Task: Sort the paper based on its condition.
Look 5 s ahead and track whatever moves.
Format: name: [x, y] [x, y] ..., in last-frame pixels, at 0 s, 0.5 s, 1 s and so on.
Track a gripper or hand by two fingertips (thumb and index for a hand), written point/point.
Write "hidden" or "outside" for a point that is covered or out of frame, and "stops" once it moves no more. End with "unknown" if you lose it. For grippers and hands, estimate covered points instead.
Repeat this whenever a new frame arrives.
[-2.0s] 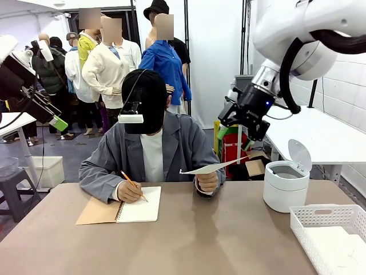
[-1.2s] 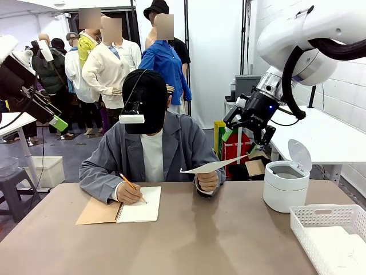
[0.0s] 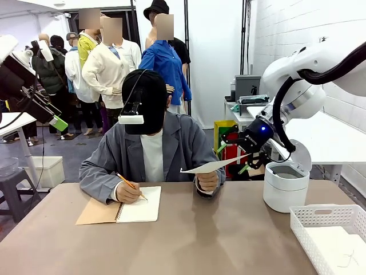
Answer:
flat white paper sheet: [212, 166] [212, 166] [213, 165] [213, 162] [220, 159] [241, 140] [256, 126] [268, 114] [283, 105] [303, 103] [327, 128]
orange pencil: [132, 187] [132, 186] [132, 187] [132, 186] [126, 190] [126, 190] stops
hand on the left: [139, 190]/[141, 195] [139, 190]/[141, 194] [139, 190]/[141, 195] [140, 189]/[141, 193] [133, 193]/[134, 198] [132, 193]/[134, 198] [132, 193]/[133, 198] [131, 193]/[132, 198] stops
hand on the right: [204, 169]/[196, 175] [204, 169]/[196, 175] [205, 169]/[197, 175] [205, 169]/[197, 175] [203, 170]/[197, 176] [201, 170]/[195, 176] [200, 170]/[195, 175] [200, 170]/[195, 176] [200, 170]/[194, 176] [199, 170]/[194, 176] [197, 171]/[191, 177]
robot's right gripper: [237, 174]/[218, 155] [228, 173]/[212, 153] [222, 170]/[215, 162] [219, 167]/[218, 166] [217, 156]/[217, 156] [231, 131]/[231, 130] [256, 105]/[256, 105] [281, 103]/[281, 103] [276, 97]/[276, 97] [287, 94]/[287, 94] [332, 114]/[332, 114]

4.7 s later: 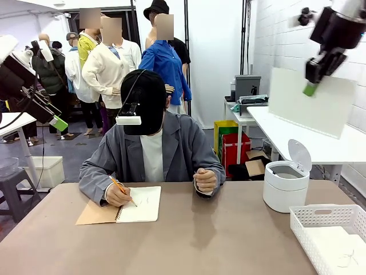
flat white paper sheet: [311, 103] [338, 146] [359, 185] [360, 206] [356, 206] [345, 217] [337, 226] [337, 237] [341, 245] [341, 251] [340, 252]
white notebook page: [141, 204] [141, 204] [141, 204] [140, 204] [139, 202] [139, 202] [146, 199] [155, 197] [155, 188] [149, 179] [151, 181]
orange pencil: [123, 191] [123, 191] [119, 193] [103, 201] [105, 201] [104, 202] [104, 204] [105, 202] [118, 193] [133, 180] [133, 183]
hand on the left: [129, 194]/[130, 200] [129, 194]/[130, 200] [124, 196]/[125, 202] [107, 203]/[106, 210] [109, 203]/[108, 210] [107, 204]/[106, 211] [107, 205]/[106, 213] [109, 203]/[111, 211] [121, 191]/[128, 199] [135, 179]/[143, 187] [134, 175]/[149, 193]
hand on the right: [199, 170]/[194, 176] [196, 172]/[189, 178] [184, 181]/[179, 189] [149, 209]/[149, 219] [153, 205]/[148, 210] [154, 203]/[148, 209] [164, 198]/[160, 204] [176, 196]/[172, 203] [173, 188]/[170, 194] [154, 177]/[147, 179] [155, 173]/[152, 181]
robot's right gripper: [307, 95]/[307, 95] [345, 134]/[345, 134] outside [365, 199]/[365, 199] [364, 199]/[363, 199] [344, 212]/[344, 212] [336, 215]/[335, 215] [343, 223]/[333, 220] [356, 220]/[328, 213] outside/[336, 210] [361, 197]/[331, 202]

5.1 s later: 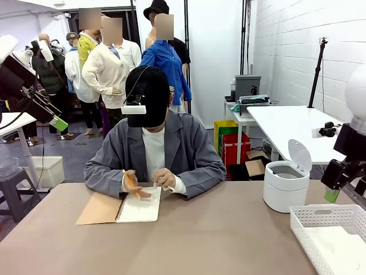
white notebook page: [152, 182] [154, 163] [152, 165] [152, 167] [156, 166] [171, 167] [210, 180] [234, 212] [234, 216] [238, 218] [239, 218]
orange pencil: [132, 185] [148, 176] [146, 170] [143, 165] [146, 168] [147, 169] [126, 170] [120, 172] [116, 171] [116, 158] [121, 181]
hand on the left: [133, 175]/[150, 195] [144, 166]/[161, 180] [144, 159]/[156, 171] [146, 159]/[152, 169] [148, 162]/[159, 172] [147, 162]/[158, 177] [129, 165]/[124, 173] [121, 167]/[117, 176] [116, 167]/[112, 175] [115, 152]/[121, 159] [124, 181]/[129, 187]
hand on the right: [157, 173]/[154, 182] [154, 153]/[151, 161] [148, 157]/[143, 160] [151, 157]/[148, 161] [153, 155]/[149, 159] [168, 158]/[169, 165] [199, 173]/[206, 182] [223, 207]/[229, 217] [214, 207]/[227, 209] [162, 209]/[167, 216] [154, 203]/[153, 214]
robot's right gripper: [360, 196]/[330, 201] [348, 191]/[322, 195] [348, 191]/[322, 194] [314, 195]/[290, 193] [255, 169]/[234, 166] [229, 146]/[209, 146] [215, 134]/[198, 134] [214, 131]/[197, 131] [214, 131]/[197, 131] [214, 131]/[197, 132] [225, 149]/[209, 153]

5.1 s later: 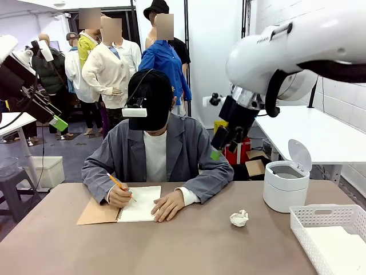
white notebook page: [239, 218] [239, 218] [239, 218] [239, 218] [239, 218] [239, 218] [240, 216] [240, 207] [240, 198] [234, 182] [223, 155]
orange pencil: [122, 187] [128, 190] [133, 191] [134, 187] [134, 189] [135, 189] [135, 189] [134, 189] [132, 188] stops
hand on the left: [127, 188]/[131, 195] [132, 191]/[137, 198] [137, 192]/[138, 199] [140, 189]/[141, 194] [141, 194]/[144, 199] [142, 193]/[144, 198] [142, 194]/[143, 199] [140, 193]/[141, 199] [139, 193]/[139, 199] [137, 192]/[137, 199] [136, 193]/[136, 199]
hand on the right: [154, 202]/[152, 213] [157, 200]/[155, 213] [158, 200]/[156, 212] [159, 199]/[156, 211] [160, 197]/[157, 206] stops
robot's right gripper: [229, 154]/[213, 159] [249, 175]/[233, 185] [261, 200]/[239, 209] [259, 205]/[237, 214] [256, 215]/[235, 224] [250, 221]/[229, 230] [247, 219]/[229, 229] [241, 219]/[231, 225] [237, 213]/[235, 214] [229, 190]/[227, 190] [217, 157]/[215, 157]

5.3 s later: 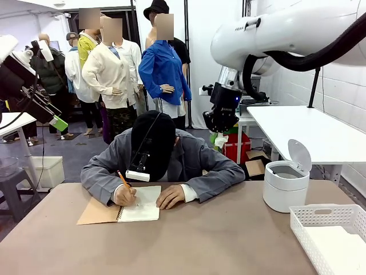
white notebook page: [220, 140] [219, 135] [219, 133] [231, 128] [246, 133] [269, 138] [285, 153] [285, 156] [286, 173] hidden hidden
orange pencil: [128, 188] [127, 188] [126, 188] [125, 188] [125, 189] [125, 190] [123, 187] [124, 183] [134, 184] [139, 186] [139, 187]
hand on the left: [134, 193]/[134, 199] [133, 193]/[133, 199] [133, 193]/[132, 199] [132, 193]/[131, 199] [132, 194]/[132, 200] [133, 194]/[132, 201] [129, 192]/[128, 199] [131, 187]/[132, 193] [140, 187]/[141, 193] [144, 189]/[145, 196] [143, 190]/[144, 196]
robot's right gripper: [213, 144]/[212, 144] [211, 135]/[210, 135] [211, 136]/[209, 136] [222, 131]/[221, 131] [239, 136]/[238, 136] [262, 140]/[260, 141] [280, 156]/[278, 156] [283, 157]/[280, 158] [288, 154]/[274, 159] [291, 150]/[270, 158] [290, 150]/[269, 158]

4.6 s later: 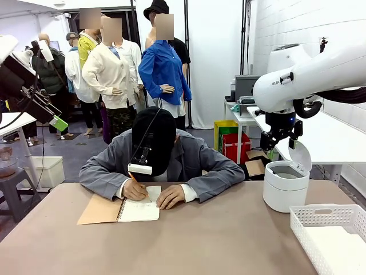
orange pencil: [140, 186] [138, 187] [137, 187] [136, 187] [133, 187] [131, 187] [129, 187] [127, 187] [125, 186] [125, 186] [122, 186]
hand on the left: [145, 190]/[145, 196] [143, 190]/[144, 197] [142, 190]/[142, 195] [141, 189]/[141, 195] [137, 190]/[138, 196] [135, 190]/[136, 196] [133, 190]/[134, 196] [131, 190]/[131, 196] [130, 189]/[130, 196] [129, 189]/[129, 195] [127, 190]/[125, 196]
robot's right gripper: [291, 150]/[270, 158] [290, 150]/[269, 158] [290, 150]/[269, 158] [276, 146]/[255, 153] [241, 131]/[220, 135] [204, 116]/[185, 114] [194, 99]/[179, 96] [194, 96]/[181, 97] [196, 103]/[183, 105] stops

